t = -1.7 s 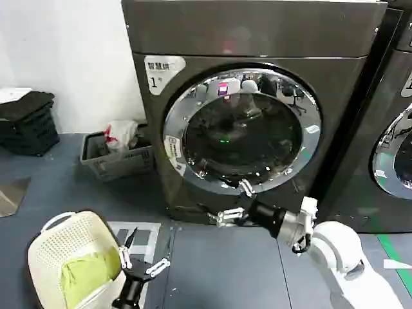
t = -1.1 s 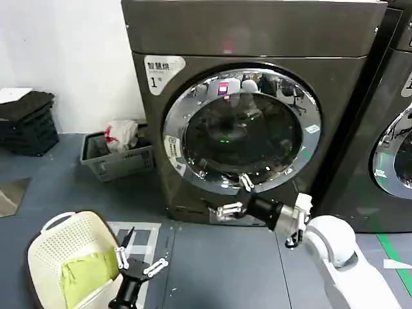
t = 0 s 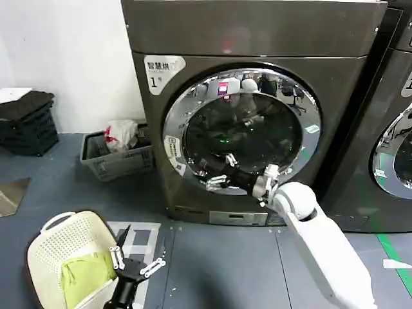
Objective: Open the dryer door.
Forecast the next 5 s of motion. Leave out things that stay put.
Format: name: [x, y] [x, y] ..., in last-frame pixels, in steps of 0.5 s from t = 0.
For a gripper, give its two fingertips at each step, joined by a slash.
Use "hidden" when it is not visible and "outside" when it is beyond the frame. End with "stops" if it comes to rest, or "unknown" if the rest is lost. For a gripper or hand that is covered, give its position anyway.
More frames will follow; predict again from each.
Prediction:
round glass dryer door: [242, 131] [242, 131] [242, 131] [242, 131] [242, 134] [241, 137] [241, 141] [241, 150] [244, 160] [250, 168] [258, 175]
left gripper: [130, 225]/[165, 237] [129, 225]/[164, 237] [129, 225]/[164, 237] [129, 225]/[164, 237] [127, 223]/[162, 235] [123, 219]/[158, 229] [119, 216]/[154, 224] [114, 208]/[148, 216] [123, 195]/[154, 209] [152, 178]/[178, 207] [187, 170]/[209, 205]
right gripper: [193, 175]/[210, 153] [186, 170]/[204, 150] [180, 167]/[198, 148] [174, 167]/[191, 148] [171, 175]/[187, 153] [170, 187]/[184, 160] [169, 200]/[181, 168] [169, 218]/[185, 181] [175, 241]/[193, 201] [198, 256]/[211, 213] [236, 245]/[251, 210]

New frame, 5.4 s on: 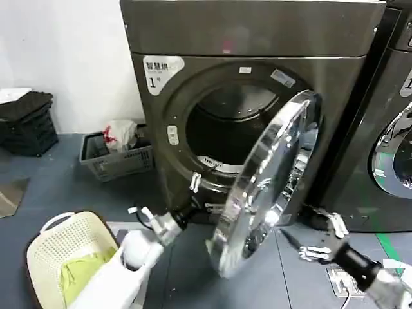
round glass dryer door: [267, 182] [298, 196] [329, 205] [360, 207] [380, 204] [392, 200] [395, 194] [396, 191] [396, 190] [396, 182] [397, 170]
left gripper: [216, 167]/[236, 203] [242, 167]/[262, 200] [268, 170]/[291, 200] [297, 174]/[320, 205] [320, 178]/[342, 210] [330, 183]/[352, 215] [326, 188]/[346, 218] [327, 185]/[345, 217] [336, 177]/[353, 211] [345, 164]/[358, 199] [352, 155]/[361, 190]

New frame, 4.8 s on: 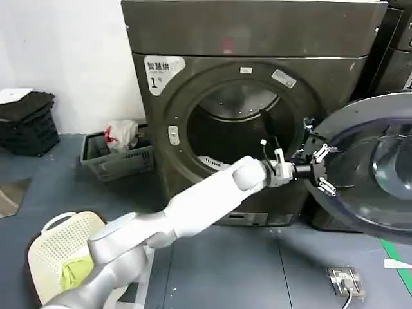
left gripper: [346, 151]/[355, 186] [360, 160]/[370, 197] [373, 168]/[385, 208] [306, 171]/[321, 204] [219, 172]/[239, 195] [151, 179]/[174, 193] [114, 194]/[135, 200] [97, 211]/[120, 214] [85, 229]/[110, 230] [74, 240]/[102, 238] [69, 244]/[98, 239]

